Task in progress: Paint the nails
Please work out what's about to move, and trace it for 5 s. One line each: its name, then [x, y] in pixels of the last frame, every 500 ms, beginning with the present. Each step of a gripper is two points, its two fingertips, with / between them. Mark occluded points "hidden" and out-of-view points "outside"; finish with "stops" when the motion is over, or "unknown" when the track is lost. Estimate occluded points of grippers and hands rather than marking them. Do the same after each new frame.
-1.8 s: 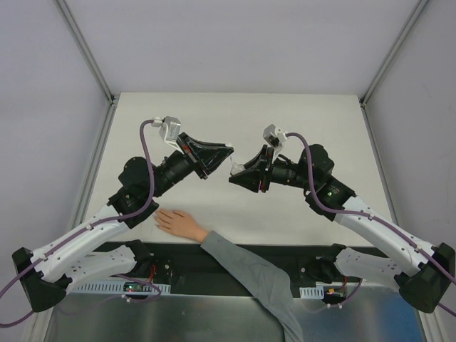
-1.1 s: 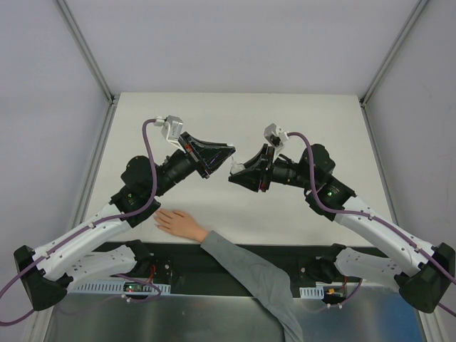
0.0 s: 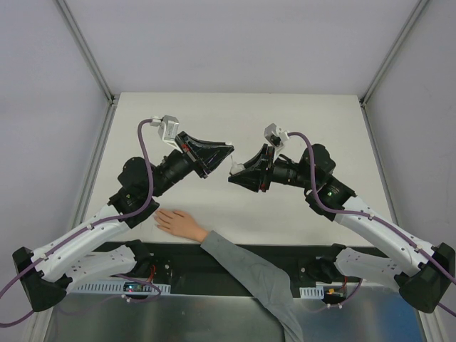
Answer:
robot's left gripper: [232, 145]/[233, 146] [231, 144]/[232, 145] [232, 144]/[233, 145] [233, 143]/[233, 144] [233, 144]/[234, 145] [234, 144]/[235, 145] [233, 143]/[234, 144] [236, 145]/[237, 146] [228, 149]/[236, 155] [208, 136]/[221, 143] [229, 147]/[241, 152]
robot's right gripper: [229, 177]/[231, 173] [229, 177]/[231, 172] [230, 176]/[231, 171] [230, 175]/[231, 171] [230, 174]/[231, 169] [230, 170]/[232, 166] [229, 169]/[231, 164] [229, 166]/[231, 161] [230, 159]/[232, 154] [230, 169]/[231, 163] [229, 171]/[230, 165]

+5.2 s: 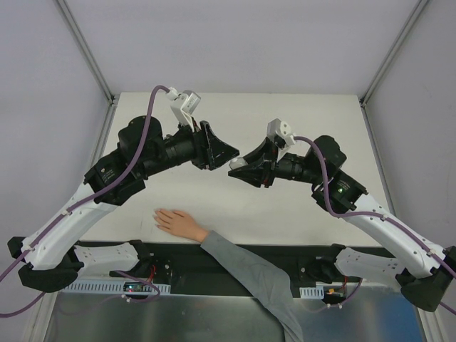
clear nail polish bottle: [238, 164] [237, 163] [239, 166] [251, 181] [252, 185] [249, 185] stops
white brush cap: [233, 154] [232, 153] [221, 147] hidden hidden hidden hidden hidden hidden hidden hidden
robot's left gripper: [230, 147]/[239, 151] [234, 151]/[239, 154] [225, 144]/[227, 145] [183, 155]/[186, 154] [158, 193]/[160, 191] [147, 203]/[149, 201] [145, 200]/[147, 198] [149, 199]/[151, 197] [151, 200]/[153, 198] stops
robot's right gripper: [229, 171]/[230, 165] [229, 170]/[230, 164] [229, 172]/[230, 165] [246, 190]/[248, 184] [244, 193]/[247, 187] [242, 192]/[244, 188] stops

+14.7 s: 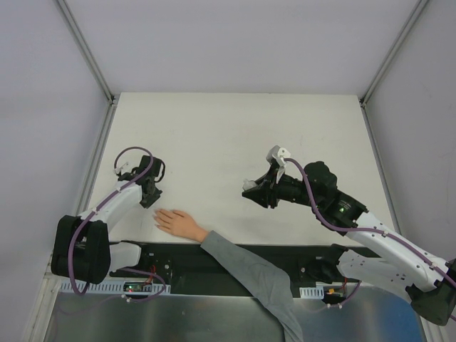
clear nail polish bottle: [249, 186] [252, 188] [254, 189] [260, 186] [261, 182] [261, 181] [262, 180] [262, 179] [260, 174] [257, 181] [254, 192]
white brush cap: [150, 208] hidden [232, 158] [245, 158] [249, 161] [251, 162] [253, 163] [255, 165] [256, 163] [253, 169] [250, 179]
robot's left gripper: [149, 203]/[151, 201] [158, 169]/[160, 168] [231, 156]/[232, 157] [249, 157]/[251, 159] [251, 160]/[253, 161] [254, 160]/[255, 162] [255, 161]/[256, 163] [258, 163]/[259, 165] [261, 162]/[262, 164] [262, 178]/[261, 180] [257, 182]/[256, 189]
robot's right gripper: [243, 193]/[246, 188] [246, 195]/[248, 191] [246, 196]/[248, 190] [251, 192]/[254, 186] [253, 187]/[255, 181] [252, 187]/[255, 181] [254, 186]/[256, 180] [253, 184]/[256, 179] [251, 176]/[254, 170] [242, 196]/[241, 189] [245, 207]/[241, 200]

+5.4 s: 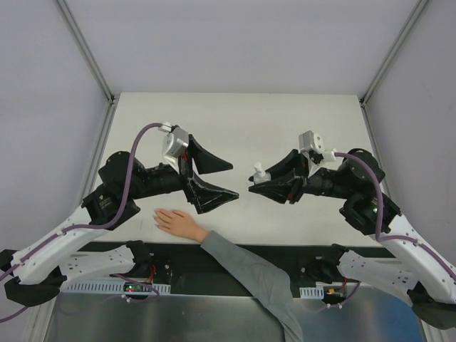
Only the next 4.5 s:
clear nail polish bottle: [262, 178] [266, 164] [268, 155] [269, 154] [267, 164] [259, 203] [260, 177] [265, 157] stops
white brush cap: [259, 168] [262, 154] [264, 144] [266, 144] [265, 155] [255, 191] [256, 168] [261, 147] [263, 144] [262, 143]
robot's left gripper: [234, 166]/[239, 193] [243, 133]/[264, 147] [254, 132]/[271, 140] [262, 138]/[272, 142] [270, 156]/[272, 158] [265, 195]/[263, 200] [237, 156]/[243, 182] [253, 137]/[269, 151] [257, 134]/[272, 144] [271, 149]/[272, 151]
robot's right gripper: [249, 185]/[249, 178] [258, 162]/[262, 157] [259, 159]/[264, 155] [260, 158]/[265, 154] [257, 170]/[261, 165] [249, 217]/[246, 210] [248, 189]/[249, 182] [255, 158]/[260, 153] [256, 157]/[261, 153] [255, 165]/[259, 160]

